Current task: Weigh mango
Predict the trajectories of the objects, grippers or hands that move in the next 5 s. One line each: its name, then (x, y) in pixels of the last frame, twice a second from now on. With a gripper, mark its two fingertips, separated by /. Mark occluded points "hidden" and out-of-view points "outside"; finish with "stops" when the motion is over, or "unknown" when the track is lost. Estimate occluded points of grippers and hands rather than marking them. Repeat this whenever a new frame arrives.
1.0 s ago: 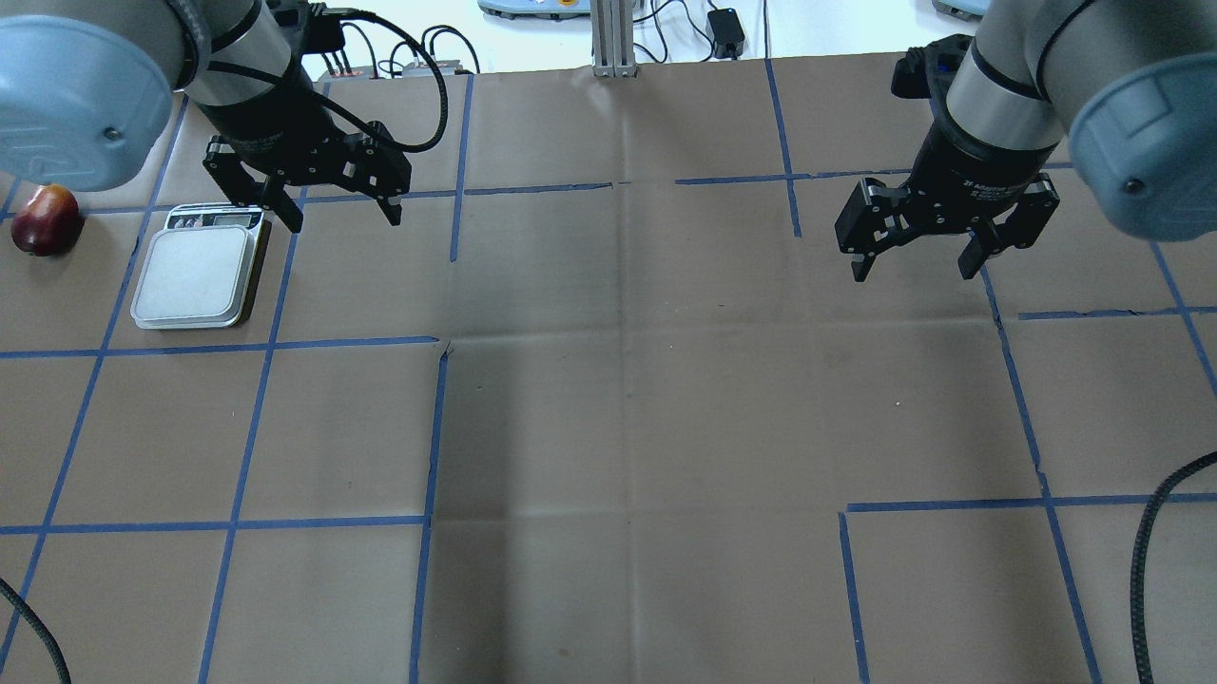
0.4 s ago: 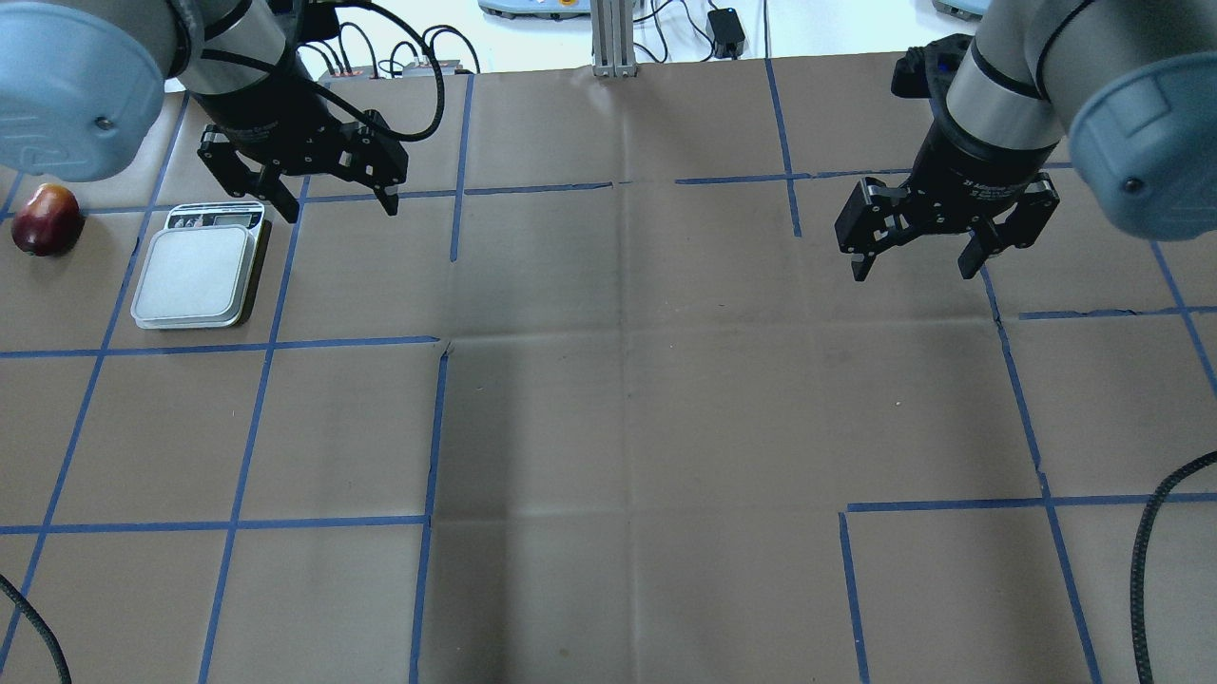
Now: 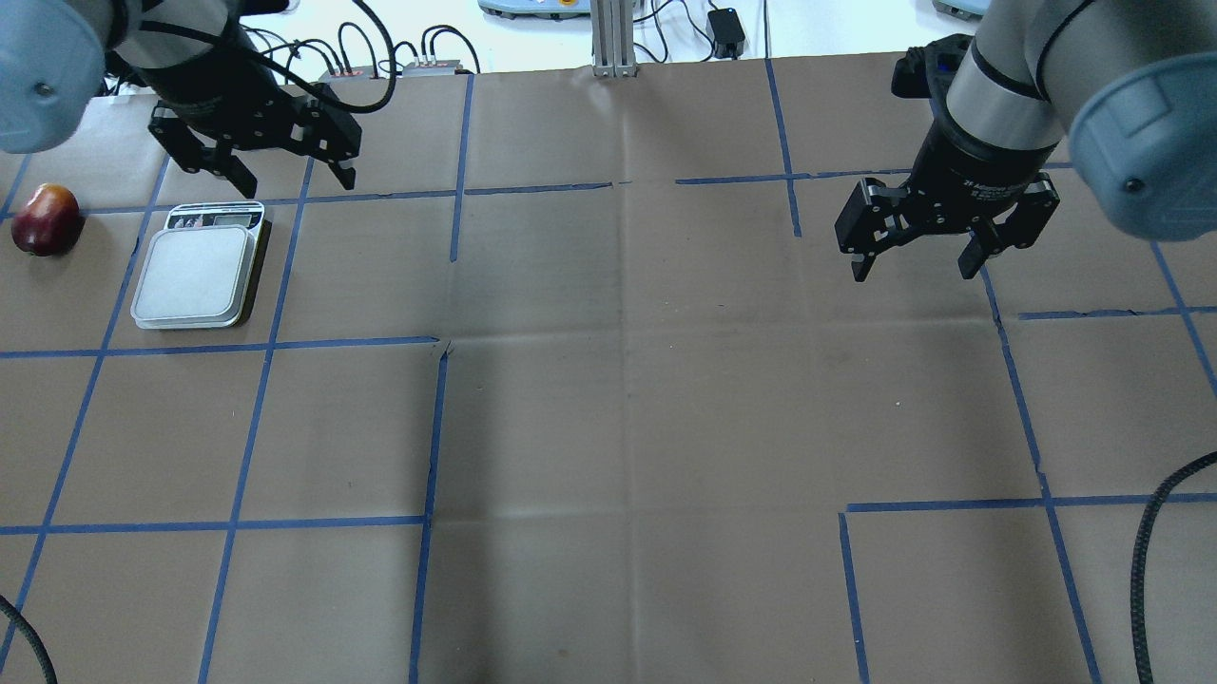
red mango: (46, 220) (46, 220) (46, 220) (46, 220) (46, 220) (37, 215) (11, 198) (20, 160) (54, 154) (94, 182) (127, 209)
robot's left gripper: (261, 198)/(356, 191) (80, 168)/(164, 159) outside/(27, 140) outside/(6, 158) (18, 199)/(69, 202) (41, 220)/(87, 221) (31, 208)/(66, 209) (5, 163)/(45, 158) (69, 148)/(114, 140) (102, 194)/(147, 185) (162, 252)/(205, 246)

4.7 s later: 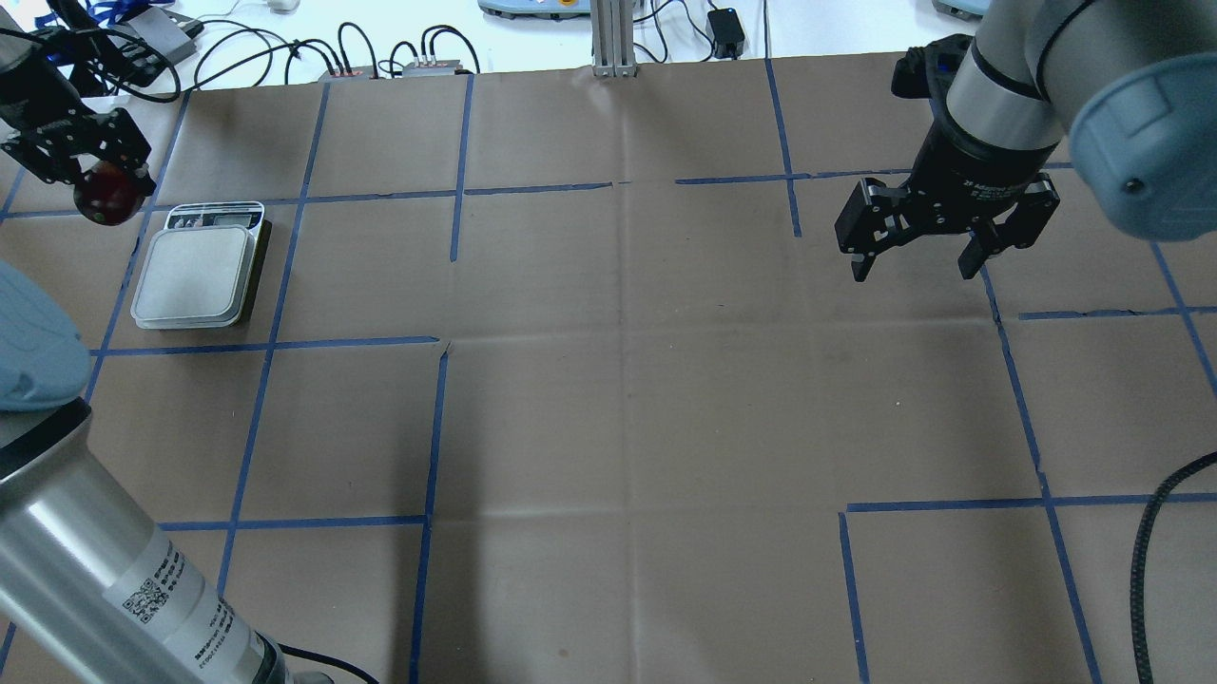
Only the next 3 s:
red mango: (108, 192) (138, 219) (167, 247) stops
robot's left gripper: (126, 219)/(170, 211) (172, 263)/(214, 258) (142, 236)/(206, 230) (116, 189)/(193, 178) (196, 185)/(287, 168) (293, 216)/(386, 207) (296, 217)/(391, 210)

